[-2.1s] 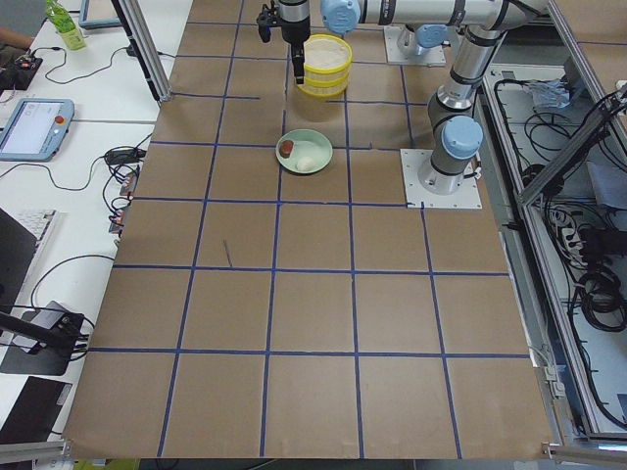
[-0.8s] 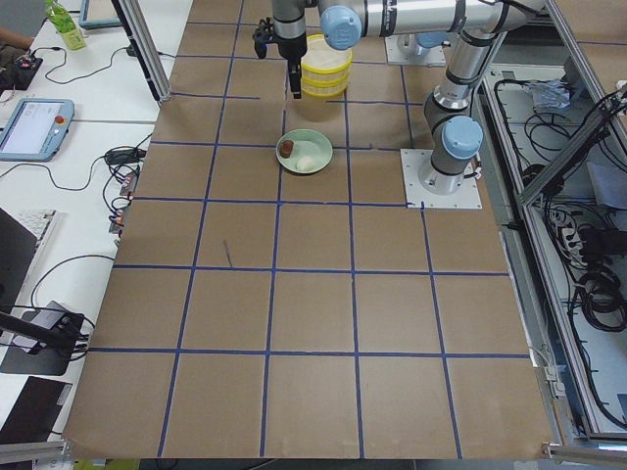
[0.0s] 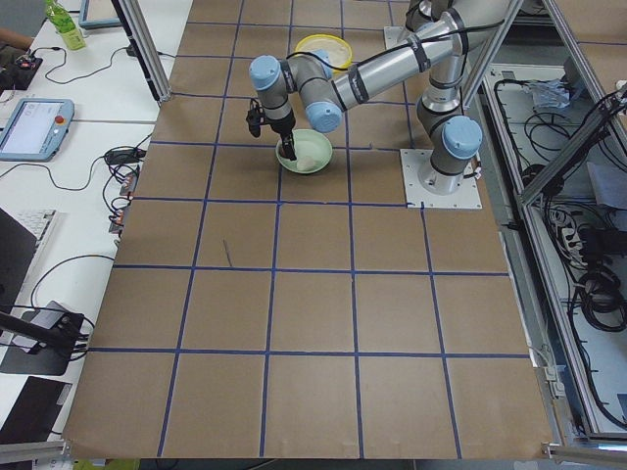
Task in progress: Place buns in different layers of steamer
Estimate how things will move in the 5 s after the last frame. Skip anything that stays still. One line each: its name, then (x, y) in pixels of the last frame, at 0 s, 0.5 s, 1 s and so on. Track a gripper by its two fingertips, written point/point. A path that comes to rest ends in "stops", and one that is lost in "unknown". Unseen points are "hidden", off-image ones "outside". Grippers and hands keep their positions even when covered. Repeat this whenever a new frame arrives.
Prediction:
white bun: (306, 164) (306, 164) (306, 164) (305, 163) (305, 163) (300, 158) (292, 150) (287, 140) (285, 129) stops
robot's left gripper: (294, 159)/(291, 138) (301, 170)/(296, 150) (304, 168)/(298, 149) (305, 167)/(301, 153) (302, 162)/(302, 162) (295, 160)/(295, 159) (287, 148)/(287, 148) (284, 133)/(284, 133) (283, 127)/(283, 126) stops
robot's right gripper: outside outside outside outside outside outside outside outside (309, 6)/outside (315, 39)/(314, 27) (316, 43)/(316, 33)

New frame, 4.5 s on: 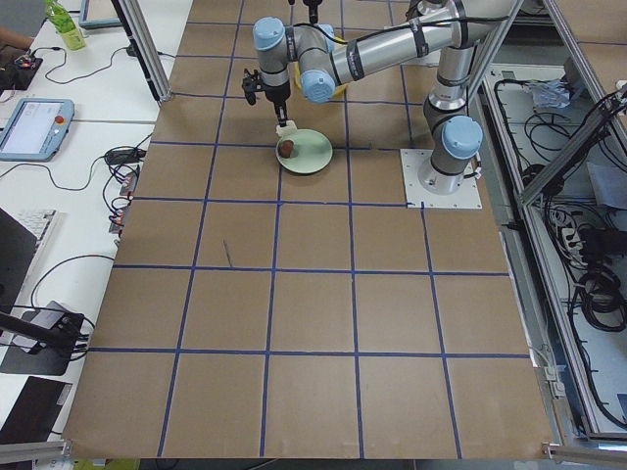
white bun: (286, 128) (286, 129) (287, 129) (288, 124) (291, 112) (298, 87) (303, 71) hidden hidden hidden hidden
yellow steamer layer: (323, 57) (322, 56) (320, 54) (316, 44) (310, 24) (309, 18) (309, 16) (309, 18) (309, 20) (311, 31) (313, 47)
robot's left gripper: (284, 127)/(283, 126) (284, 127)/(284, 127) (284, 128)/(284, 128) (284, 126)/(284, 126) (289, 109)/(289, 108) (295, 83)/(295, 83) (302, 67)/(302, 67) (307, 66)/(305, 62) (302, 74)/(295, 57) (277, 111)/(272, 92) (280, 150)/(275, 130)
robot's right gripper: (315, 39)/(315, 27) (316, 43)/(316, 33) (317, 43)/(317, 41) (316, 39)/(316, 38) (309, 9)/(309, 8) outside outside outside (309, 3)/(309, 2) (305, 23)/(305, 21) (308, 38)/(308, 36)

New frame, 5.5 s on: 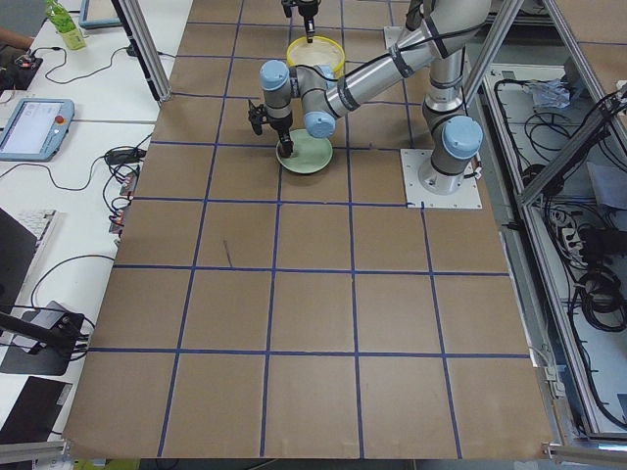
brown bun: (286, 149) (286, 149) (286, 149) (286, 149) (286, 149) (285, 145) (287, 124) (291, 93) (309, 60) (318, 64) (319, 67)
robot's left gripper: (288, 155)/(282, 136) (290, 153)/(283, 134) (290, 155)/(284, 136) (289, 156)/(283, 138) (287, 152)/(285, 144) (285, 147)/(285, 145) (287, 130)/(286, 129) (292, 86)/(291, 84) (310, 58)/(309, 57) (317, 59)/(311, 51) (310, 59)/(303, 41)
robot's right gripper: (310, 44)/(310, 42) (311, 45)/(311, 44) (311, 44)/(311, 42) (311, 44)/(311, 42) (311, 45)/(311, 41) (300, 27)/(299, 12) outside outside stops

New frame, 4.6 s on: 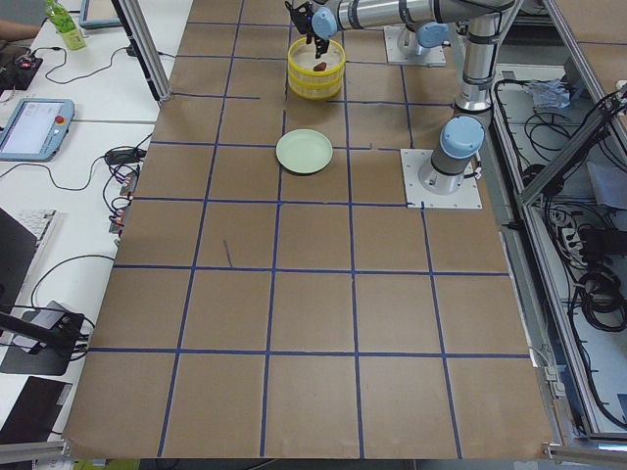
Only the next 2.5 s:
robot's left gripper: (317, 59)/(309, 46) (303, 63)/(299, 45) (283, 85)/(285, 65) (292, 94)/(291, 71) (312, 90)/(310, 69) (316, 90)/(313, 69)

